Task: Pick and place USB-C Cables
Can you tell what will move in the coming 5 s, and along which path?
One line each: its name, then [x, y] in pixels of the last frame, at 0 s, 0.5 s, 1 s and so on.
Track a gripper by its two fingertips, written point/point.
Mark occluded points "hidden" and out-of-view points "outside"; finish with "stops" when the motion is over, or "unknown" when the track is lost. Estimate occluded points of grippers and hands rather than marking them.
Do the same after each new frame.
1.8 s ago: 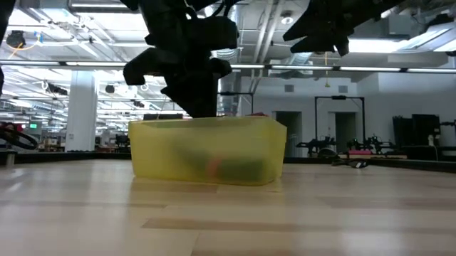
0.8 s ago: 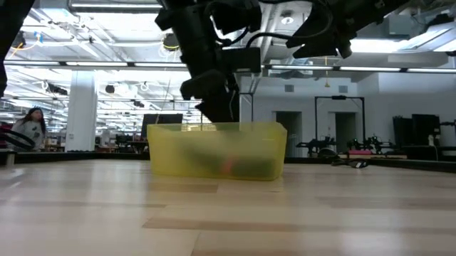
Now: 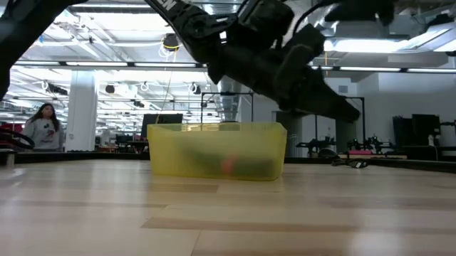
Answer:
robot's left gripper: [354, 118]/[357, 115] [348, 108]/[352, 107] [338, 106]/[343, 105] [293, 84]/[296, 82] [287, 88]/[289, 87] [285, 92]/[287, 92] [284, 96]/[285, 96] stops
robot's right gripper: [318, 4]/[325, 19] [341, 34]/[351, 48] [351, 58]/[364, 69] [367, 100]/[384, 110] [364, 130]/[385, 139] [355, 152]/[377, 158] [360, 153]/[382, 160] [429, 170]/outside outside outside outside

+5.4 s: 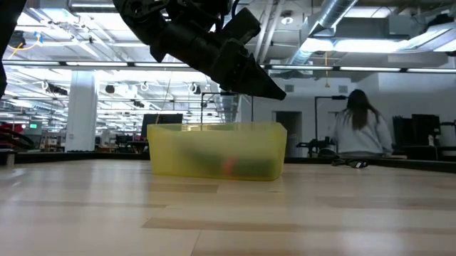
teal bundled cable: hidden hidden hidden hidden [334, 98] [303, 59] [294, 49] [285, 40] [278, 52] [269, 69] [258, 85]
robot's left gripper: [284, 97]/[285, 97] [284, 97]/[285, 97] [279, 105]/[280, 105] [288, 88]/[288, 84] [290, 57]/[292, 51] [292, 51]/[294, 43] [285, 65]/[289, 61] [294, 47]/[295, 40] [289, 61]/[289, 60] [270, 91]/[271, 91] [262, 99]/[262, 99]
robot's right gripper: outside outside outside [418, 179]/[419, 179] [323, 77]/[324, 77] [290, 32]/[290, 32] [280, 30]/[280, 30] [277, 21]/[277, 21] [280, 29]/[281, 33] [291, 54]/[295, 58] [286, 44]/[290, 49]

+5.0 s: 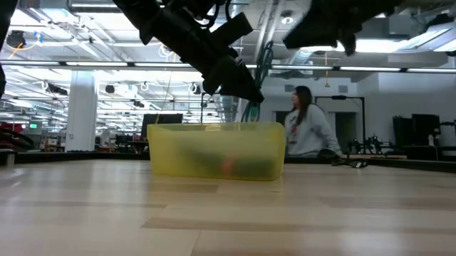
yellow translucent plastic bin: [217, 151] [217, 151] [217, 151] [215, 151] [208, 150] [203, 149] stops
teal bundled cable: [258, 85] [258, 84] [258, 85] [251, 92] [224, 104] [232, 79] [215, 116] [213, 130] [211, 143] [210, 148] [210, 148]
robot's left gripper: [262, 99]/[262, 99] [263, 97]/[263, 97] [263, 97]/[263, 98] [259, 100]/[259, 100] [214, 121]/[213, 122] [229, 87]/[229, 87] [199, 131]/[199, 130] [194, 131]/[193, 130] [209, 102]/[209, 102] [214, 77]/[215, 77] [202, 75]/[204, 73]
robot's right gripper: [286, 44]/[290, 49] [270, 15]/[274, 29] [260, 57]/[266, 65] [279, 80]/[279, 80] [278, 69]/[285, 73] [287, 78]/[295, 80] [291, 82]/[298, 85] [293, 83]/[300, 85] [298, 89]/[305, 91] [316, 118]/[325, 119] [314, 120]/[328, 121]

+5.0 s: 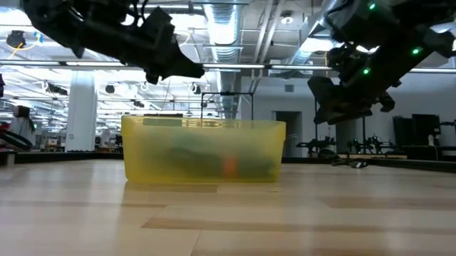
black bundled cable: [350, 163] [350, 163] [350, 163] [350, 163] [350, 163] [350, 163] [347, 163] [332, 159] [298, 130] [270, 98] [269, 91]
robot's left gripper: [202, 75]/[204, 73] [201, 66]/[204, 64] [200, 87]/[204, 84] [200, 82]/[204, 80] [212, 87]/[217, 84] [213, 87]/[218, 84] [215, 89]/[219, 86] [214, 90]/[219, 86] [214, 89]/[219, 86] [218, 76]/[222, 72] [235, 59]/[238, 51]
robot's right gripper: [314, 120]/[328, 121] [330, 134]/[347, 131] [308, 139]/[322, 139] [308, 139]/[322, 139] [312, 143]/[326, 142] [335, 154]/[351, 152] [334, 171]/[350, 168] [334, 172]/[335, 172] [281, 128]/[281, 128] [256, 80]/[256, 81] [254, 66]/[254, 67]

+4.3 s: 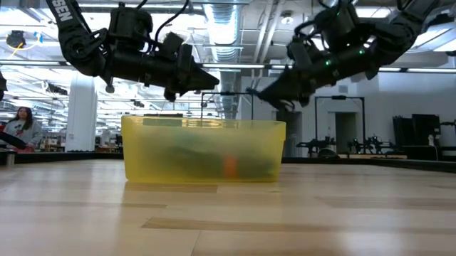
black bundled cable: [271, 100] [270, 94] [269, 87] [268, 81] [253, 102] [242, 110] [235, 110] [242, 108] [254, 103] [259, 95] [257, 75]
robot's left gripper: [215, 88]/[220, 84] [224, 66]/[227, 61] [248, 70]/[254, 57] [251, 71]/[251, 71] [244, 89]/[244, 89] [235, 102]/[235, 102] [232, 104]/[232, 104] [233, 104]/[233, 104] [243, 85]/[243, 85] [245, 79]/[245, 79] [241, 57]/[241, 56]
robot's right gripper: [261, 96]/[262, 97] [255, 71]/[255, 71] [255, 70]/[255, 70] [257, 73]/[257, 73] [257, 76]/[259, 76] [272, 99]/[278, 98] [273, 100]/[278, 100] [272, 103]/[277, 102] [271, 101]/[276, 101] [276, 109]/[281, 109] [277, 111]/[282, 110]

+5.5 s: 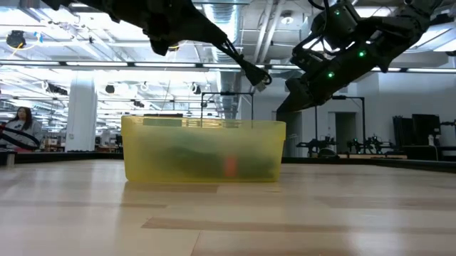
black bundled cable: [245, 65] [244, 78] [249, 81] [249, 76] [241, 72] [232, 85] [226, 106] [220, 127] [216, 144] stops
robot's left gripper: [225, 40]/[225, 40] [227, 53]/[227, 52] [230, 56]/[231, 56] [231, 53]/[231, 53] [221, 34]/[221, 33] [210, 55]/[210, 55] [219, 63]/[219, 63] [212, 80]/[215, 72] [198, 41]/[204, 33] [205, 53]/[208, 47] [199, 56]/[202, 51]
robot's right gripper: [278, 112]/[282, 111] [277, 111]/[282, 110] [277, 110]/[282, 110] [277, 110]/[282, 110] [277, 110]/[282, 110] [276, 109]/[281, 108] [275, 107]/[280, 107] [274, 106]/[279, 105] [266, 86]/[269, 88] [281, 51]/[280, 56] [290, 32]/[285, 40]

